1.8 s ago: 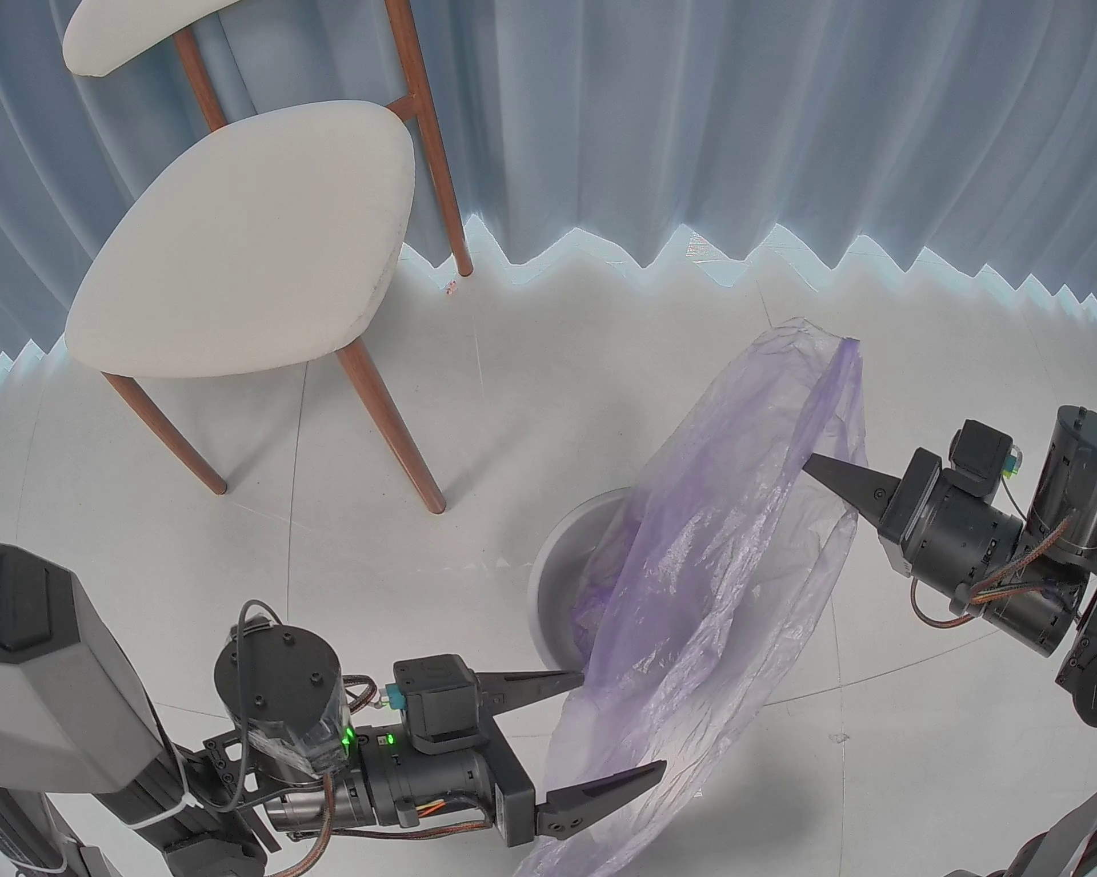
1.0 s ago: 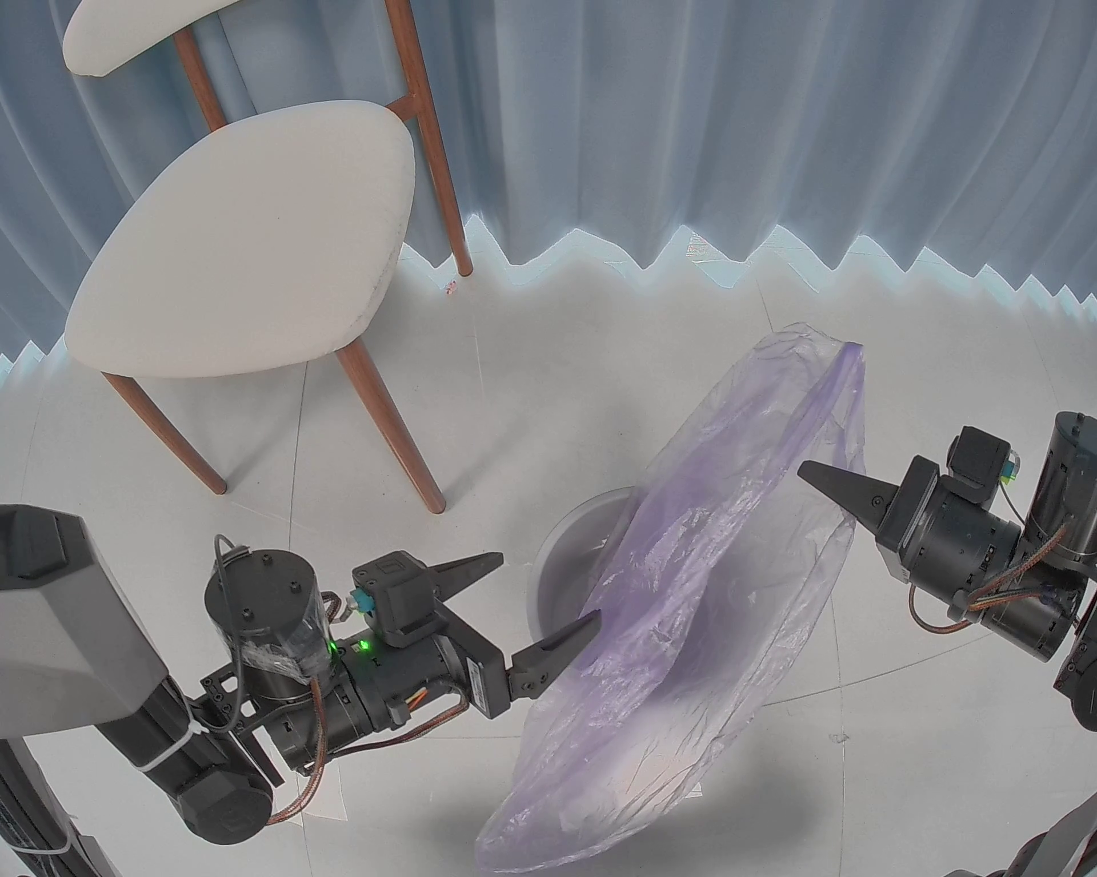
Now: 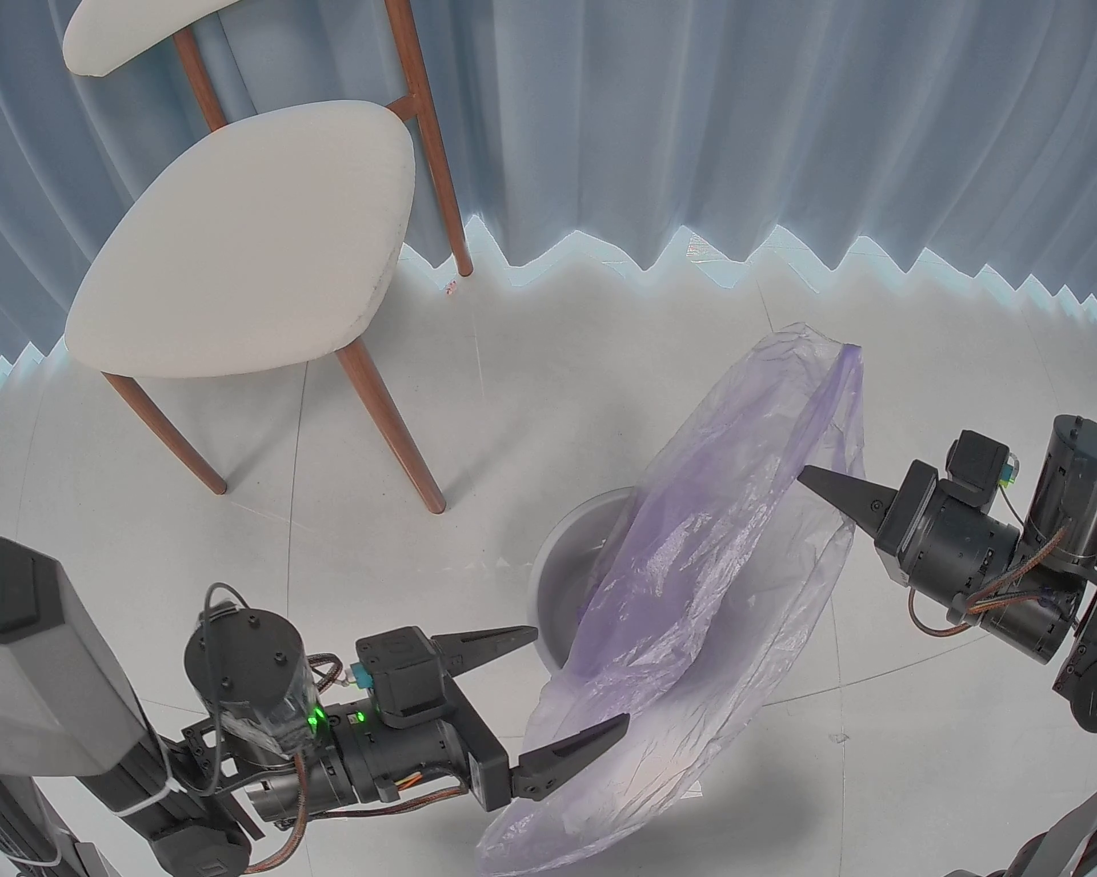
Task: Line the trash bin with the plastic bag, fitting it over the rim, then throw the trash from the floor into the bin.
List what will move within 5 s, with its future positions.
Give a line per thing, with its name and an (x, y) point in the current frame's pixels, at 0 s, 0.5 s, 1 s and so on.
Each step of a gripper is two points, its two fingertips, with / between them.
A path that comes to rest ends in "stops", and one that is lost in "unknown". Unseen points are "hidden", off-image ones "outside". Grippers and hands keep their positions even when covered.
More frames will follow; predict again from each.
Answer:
purple plastic bag: (696, 606) (697, 606) (684, 613) (662, 569) (642, 572) (631, 574) (622, 578) (613, 580) (653, 563) (727, 538) (710, 536)
robot's left gripper: (535, 635)/(621, 720) (584, 684)/(610, 708) (572, 618)/(577, 622) (559, 560)/(563, 562) (556, 541)/(560, 543) (556, 554)/(560, 555) (551, 553)/(555, 554) (541, 551)/(545, 552) (584, 547)/(587, 547) (702, 526)/(705, 524) (661, 519)/(664, 517)
robot's right gripper: (806, 481)/(808, 484) (803, 487)/(805, 490) (824, 495)/(826, 498) (771, 564)/(773, 566) (692, 631)/(696, 632) (671, 625)/(674, 626) (658, 637)/(662, 639) (602, 681)/(606, 682) (713, 586)/(716, 588) (805, 517)/(807, 520) (796, 517)/(799, 520)

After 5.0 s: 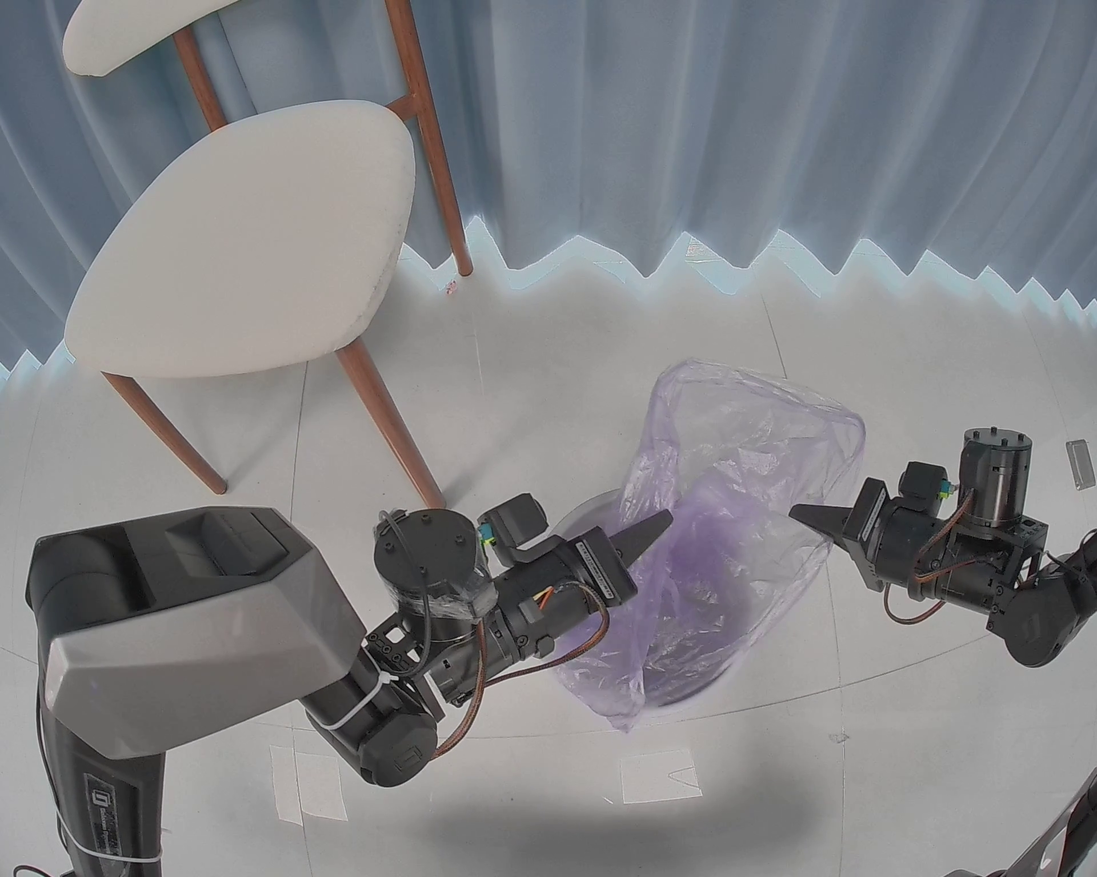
purple plastic bag: (710, 536) (670, 496) (667, 503) (688, 532) (694, 557) (690, 584) (689, 591) (676, 580) (660, 567) (653, 546) (648, 533)
robot's left gripper: (661, 519)/(664, 517) (587, 428)/(590, 426) (599, 479)/(602, 478) (613, 520)/(616, 519) (627, 572)/(630, 571) (614, 615)/(618, 615) (619, 614)/(623, 614) (619, 598)/(623, 598) (579, 525)/(582, 524) (545, 480)/(548, 479) (526, 450)/(528, 448)
robot's right gripper: (796, 517)/(799, 520) (764, 504)/(767, 507) (756, 493)/(759, 495) (762, 509)/(764, 511) (786, 572)/(789, 573) (768, 609)/(772, 611) (780, 625)/(832, 632) (782, 562)/(840, 559) (763, 484)/(820, 486) (742, 447)/(798, 451) (720, 429)/(775, 434)

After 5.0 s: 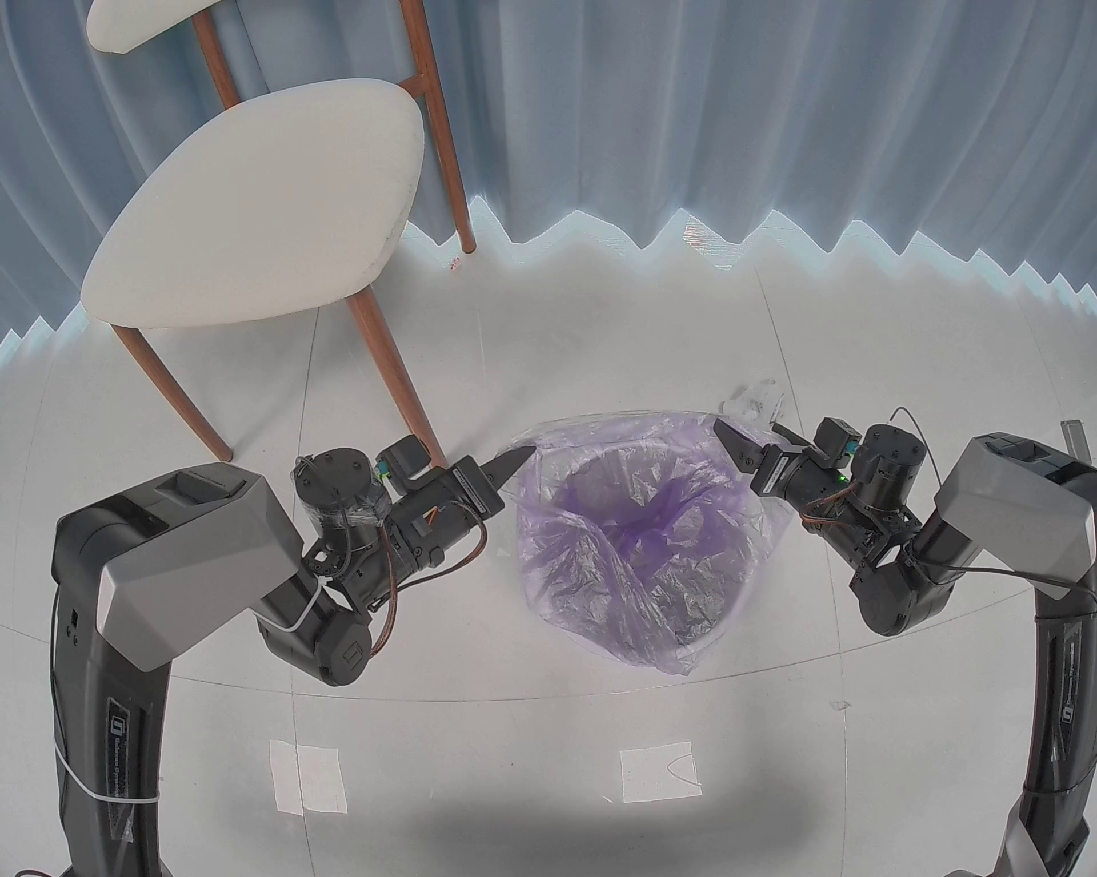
purple plastic bag: (648, 533) (642, 536) (638, 538) (639, 541) (637, 547) (633, 552) (628, 557) stops
robot's left gripper: (526, 450)/(528, 448) (508, 441)/(508, 439) (516, 479)/(517, 477) (530, 488)/(531, 485) (528, 508)/(529, 505) (495, 526)/(495, 524) (478, 574)/(498, 531) (423, 566)/(444, 508) (449, 572)/(468, 510) (494, 621)/(524, 565) (510, 629)/(543, 574)
robot's right gripper: (720, 429)/(775, 434) (718, 419)/(769, 433) (713, 440)/(761, 456) (727, 440)/(772, 459) (729, 459)/(771, 480) (737, 480)/(778, 502) (755, 492)/(795, 513) (787, 494)/(826, 520) (792, 482)/(832, 508) stops

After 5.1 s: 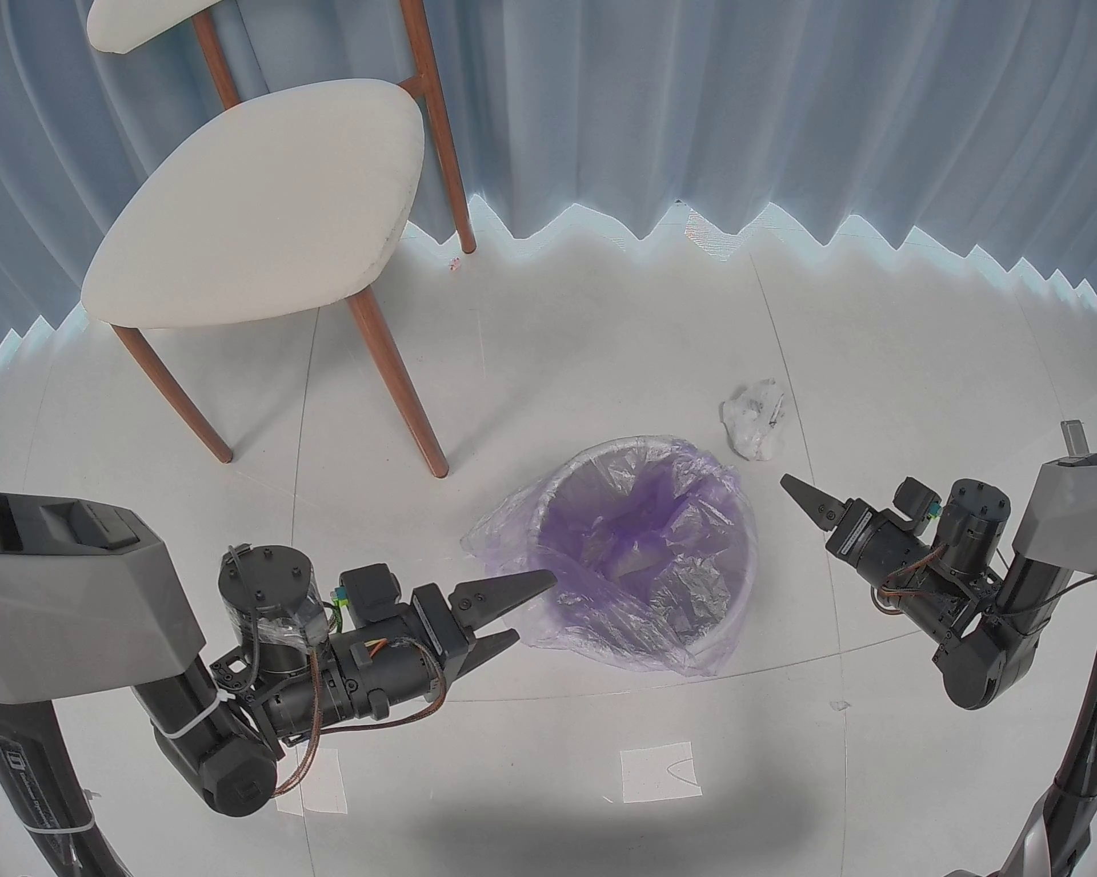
robot's left gripper: (515, 634)/(549, 581) (531, 667)/(572, 619) (551, 647)/(562, 635) (538, 655)/(540, 652) (534, 665)/(536, 663) (527, 666)/(530, 664) (523, 669)/(525, 667) (504, 688)/(542, 662) (481, 655)/(529, 621) (502, 625)/(549, 584) (495, 656)/(543, 617)
robot's right gripper: (787, 485)/(828, 510) (785, 489)/(826, 514) (784, 491)/(825, 515) (783, 494)/(824, 519) (778, 506)/(820, 530) stops

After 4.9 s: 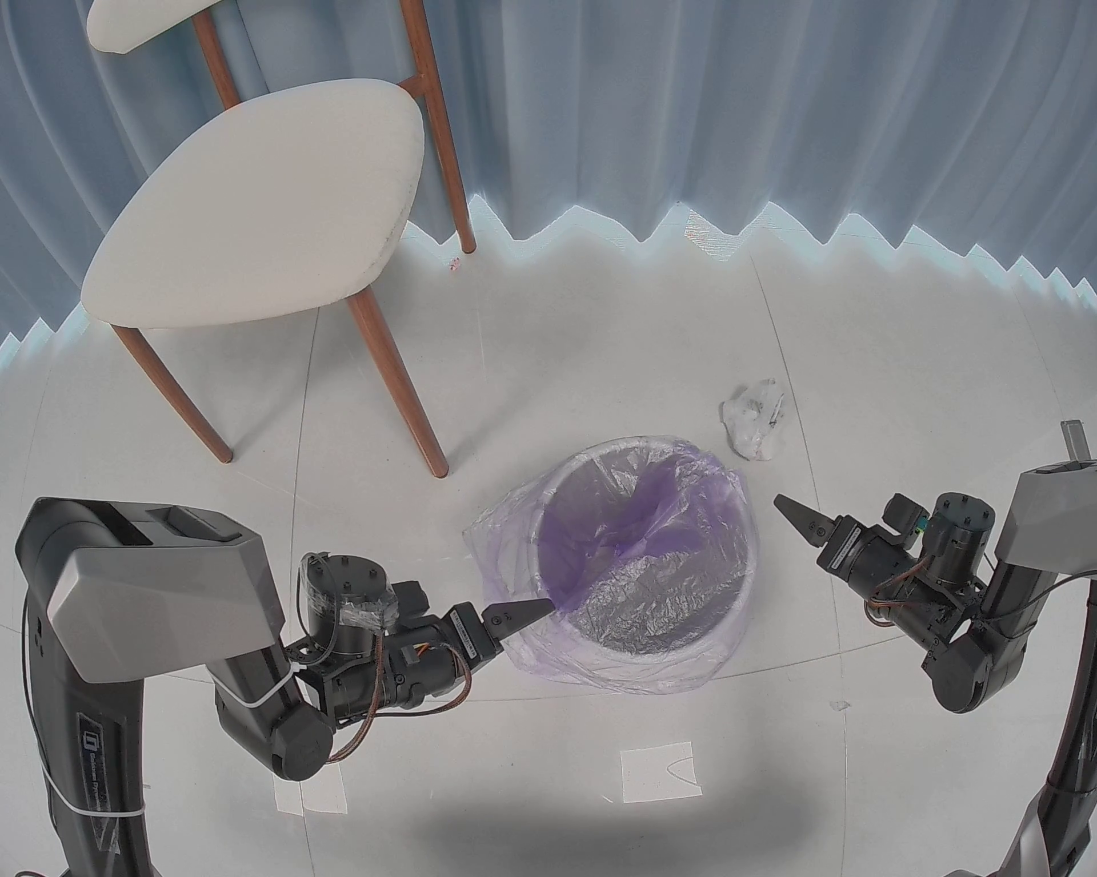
purple plastic bag: (617, 567) (616, 565) (616, 564) (617, 564) (615, 564) (614, 564) (665, 562) (730, 559) (760, 564) (766, 570) (766, 571)
robot's left gripper: (500, 647)/(548, 608) (473, 676)/(523, 642) (444, 682)/(503, 656) (441, 642)/(501, 620) (398, 509)/(449, 476) (320, 402)/(322, 347) (337, 415)/(321, 365) (438, 537)/(484, 554) (479, 615)/(538, 636) (498, 649)/(562, 671) (513, 676)/(581, 704)
robot's right gripper: (780, 504)/(823, 528) (780, 507)/(823, 531) (779, 512)/(821, 535) (778, 513)/(821, 537) (777, 491)/(813, 523) (741, 524)/(782, 548) (761, 535)/(808, 558) (837, 524)/(889, 534) (799, 601)/(847, 625) (767, 625)/(819, 633) (741, 704)/(800, 674)

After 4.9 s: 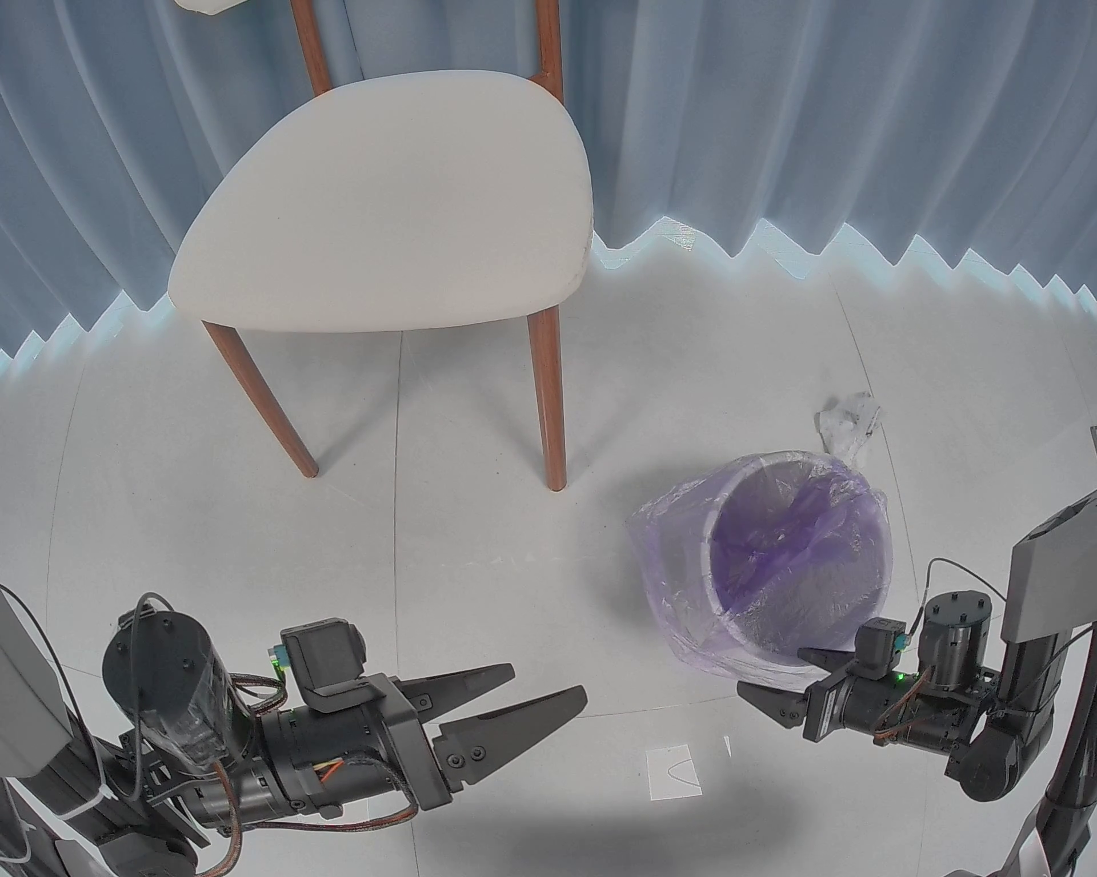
robot's left gripper: (510, 671)/(578, 698) (519, 691)/(588, 722) (522, 698)/(591, 731) (523, 702)/(593, 735) (524, 705)/(594, 738) (517, 689)/(588, 731) (511, 673)/(582, 721) (500, 646)/(567, 700) (496, 637)/(560, 698) (489, 630)/(548, 698) (476, 614)/(526, 693)
robot's right gripper: (744, 690)/(803, 660) (737, 711)/(796, 680) (715, 717)/(773, 690) (703, 709)/(764, 689) (696, 734)/(757, 712) (680, 685)/(735, 668) (738, 512)/(779, 520) (760, 485)/(767, 485) (764, 506)/(768, 506) (784, 558)/(788, 557) (835, 622)/(839, 621)

